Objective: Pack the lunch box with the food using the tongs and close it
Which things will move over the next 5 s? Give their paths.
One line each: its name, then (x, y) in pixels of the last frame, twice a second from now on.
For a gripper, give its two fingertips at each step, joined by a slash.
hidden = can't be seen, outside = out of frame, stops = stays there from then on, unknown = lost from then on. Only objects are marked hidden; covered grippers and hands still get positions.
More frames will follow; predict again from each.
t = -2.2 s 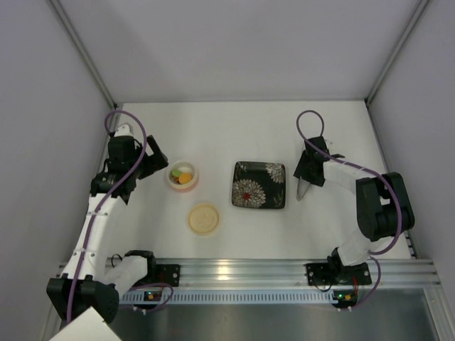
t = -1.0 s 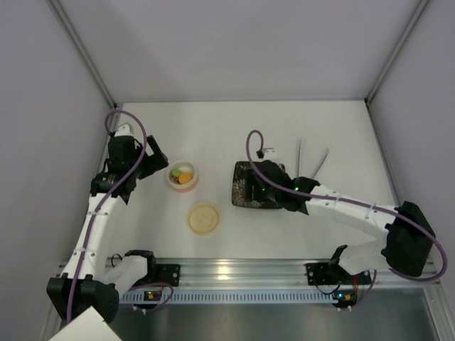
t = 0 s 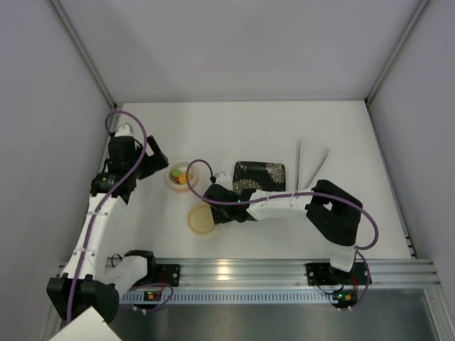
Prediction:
round cream lid: (204, 219) (203, 224) (206, 209) (220, 180) (225, 163) (226, 159) (220, 153) (219, 144) (217, 140) (218, 136) (220, 136)
robot's left gripper: (142, 169)/(166, 158) (142, 169)/(166, 158) (142, 169)/(166, 158) (158, 163)/(179, 153) (174, 154)/(189, 146) (179, 149)/(191, 143) (182, 147)/(194, 141) (185, 145)/(196, 139) (191, 138)/(198, 132) (201, 140)/(211, 137) (201, 140)/(215, 139)
robot's right gripper: (216, 218)/(225, 215) (217, 217)/(218, 217) (219, 203)/(220, 203) (231, 176)/(231, 176) (222, 164)/(222, 164) (222, 163)/(222, 163) (217, 159)/(217, 160) (217, 154)/(217, 154) (215, 148)/(215, 148) stops

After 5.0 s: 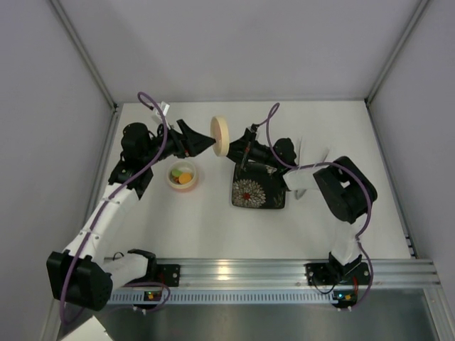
round cream lid: (220, 136) (220, 134) (220, 135) (220, 137) (221, 139) (222, 140) (223, 141) (224, 142) (221, 141) (212, 139) (196, 133)
robot's left gripper: (201, 140)/(215, 139) (201, 142)/(214, 142) (203, 140)/(216, 143) (210, 141)/(223, 146) (210, 140)/(223, 145) (214, 141)/(223, 145) (215, 141)/(224, 146) (214, 142)/(224, 146) (211, 142)/(221, 146) (207, 143)/(218, 146) (185, 134)/(200, 132)
robot's right gripper: (217, 149)/(217, 149) (215, 147)/(215, 148) (216, 148)/(216, 148) (214, 150)/(214, 150) (215, 153)/(215, 153) (214, 154)/(214, 154) (214, 154)/(214, 154) (213, 154)/(213, 156) (213, 152)/(211, 159) (223, 151)/(221, 157) (243, 157)/(245, 162)

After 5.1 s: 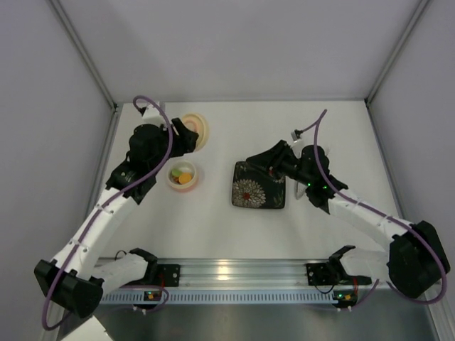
round cream lid: (193, 132) (185, 150) (182, 163) (183, 173) (183, 173) (183, 171) (183, 169) stops
robot's left gripper: (182, 137)/(197, 134) (177, 156)/(192, 152) (174, 170)/(188, 166) (171, 176)/(186, 171) (173, 176)/(187, 171) (174, 174)/(188, 170) (174, 172)/(188, 167) (175, 169)/(189, 164) stops
robot's right gripper: (248, 159)/(250, 163) (258, 169)/(263, 172) (259, 177)/(265, 180) (259, 177)/(265, 180) (260, 178)/(265, 181) stops

